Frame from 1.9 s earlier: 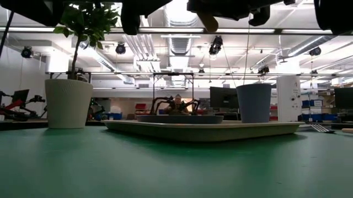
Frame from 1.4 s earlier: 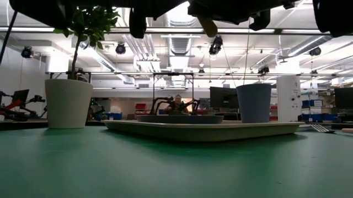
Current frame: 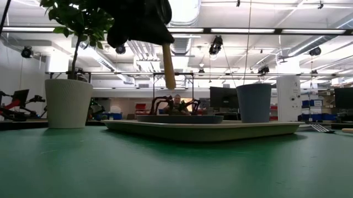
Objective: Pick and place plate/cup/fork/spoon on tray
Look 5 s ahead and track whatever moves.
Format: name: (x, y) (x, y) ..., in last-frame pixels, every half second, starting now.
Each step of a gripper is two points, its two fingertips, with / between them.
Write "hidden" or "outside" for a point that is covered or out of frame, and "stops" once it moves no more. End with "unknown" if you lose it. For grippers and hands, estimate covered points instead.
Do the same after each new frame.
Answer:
wooden-handled spoon: (167, 48) (182, 77) (208, 120) hidden hidden hidden hidden hidden (227, 118) (218, 113) hidden
robot's left gripper: (170, 44)/(171, 43) (186, 76)/(187, 75) (198, 95)/(201, 93) (204, 85)/(206, 83) (206, 93)/(209, 92) (207, 119)/(216, 122) (212, 127)/(222, 130) (211, 136)/(215, 137) (206, 113)/(207, 113) (190, 102)/(190, 103) (185, 118)/(186, 119)

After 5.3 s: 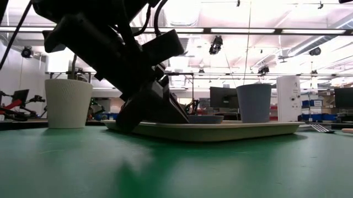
robot's left gripper: (185, 118)/(186, 122) (176, 98)/(176, 99) (169, 124)/(169, 124) (179, 38)/(179, 38) outside outside outside stops
robot's right gripper: outside outside outside outside outside (179, 6)/(180, 6) (169, 88)/(169, 88) (176, 133)/(176, 133) (185, 135)/(185, 135) (191, 124)/(191, 124) (177, 123)/(177, 123)

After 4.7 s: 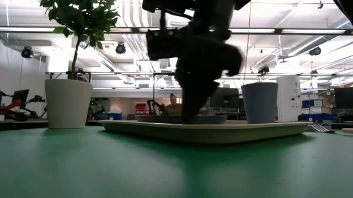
wooden-handled fork: (339, 130) (339, 130) (339, 130) (339, 130) (339, 130) (337, 129) (337, 130) (335, 122) (341, 79) (289, 29) (236, 8)
robot's right gripper: (182, 121)/(182, 121) (188, 132)/(188, 132) (198, 126)/(198, 126) (272, 64)/(272, 64) outside outside outside outside outside (289, 31)/(291, 33) (229, 3)/(231, 5)

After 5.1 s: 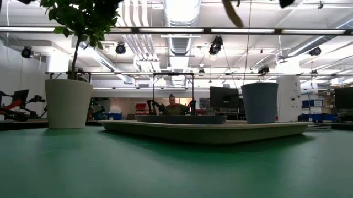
wooden-handled fork: (227, 5) (197, 4) (155, 44) (112, 83) (69, 122) (73, 130) (76, 135) (76, 135) (76, 135) (78, 133) hidden
robot's left gripper: outside outside outside outside outside (153, 28)/(153, 28) (103, 63)/(103, 63) (99, 116)/(98, 116) (112, 119)/(111, 118) (109, 140)/(108, 141) (109, 93)/(108, 91)
robot's right gripper: outside/(222, 0) outside outside (177, 2)/(183, 3) (177, 4)/(177, 4) outside (237, 16)/(237, 16) (241, 19)/(241, 19) (241, 20)/(241, 20) (241, 20)/(241, 20) (243, 27)/(243, 27)

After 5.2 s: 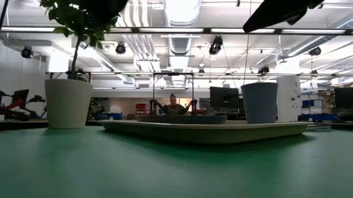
wooden-handled fork: hidden hidden hidden hidden hidden hidden hidden (175, 12) (195, 29) (201, 38) (203, 37)
robot's left gripper: outside outside outside outside outside outside outside outside (182, 18)/(187, 13) (192, 27)/(200, 23) (197, 33)/(205, 30)
robot's right gripper: (245, 29)/(245, 29) outside outside outside outside outside outside outside (191, 2)/(191, 2) (196, 11)/(196, 11) (198, 14)/(198, 14)

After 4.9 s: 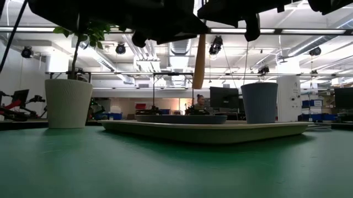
wooden-handled fork: (202, 37) (204, 38) (205, 40) (204, 43) (195, 46) (189, 56) (184, 67) (178, 78) (178, 75) (195, 83) (194, 105)
robot's left gripper: (196, 34)/(205, 30) (203, 30)/(207, 28) (205, 31)/(205, 31) (204, 33)/(205, 33) (197, 46)/(204, 45) (196, 55)/(198, 54) (193, 69)/(195, 69) (182, 80)/(184, 80) (181, 80)/(183, 79) (198, 85)/(199, 85) (196, 108)/(198, 107)
robot's right gripper: (198, 14)/(198, 14) (199, 14)/(199, 14) (199, 15)/(199, 15) (198, 21)/(198, 22) (194, 22)/(194, 22) (195, 28)/(195, 28) (196, 19)/(201, 25) outside outside outside outside

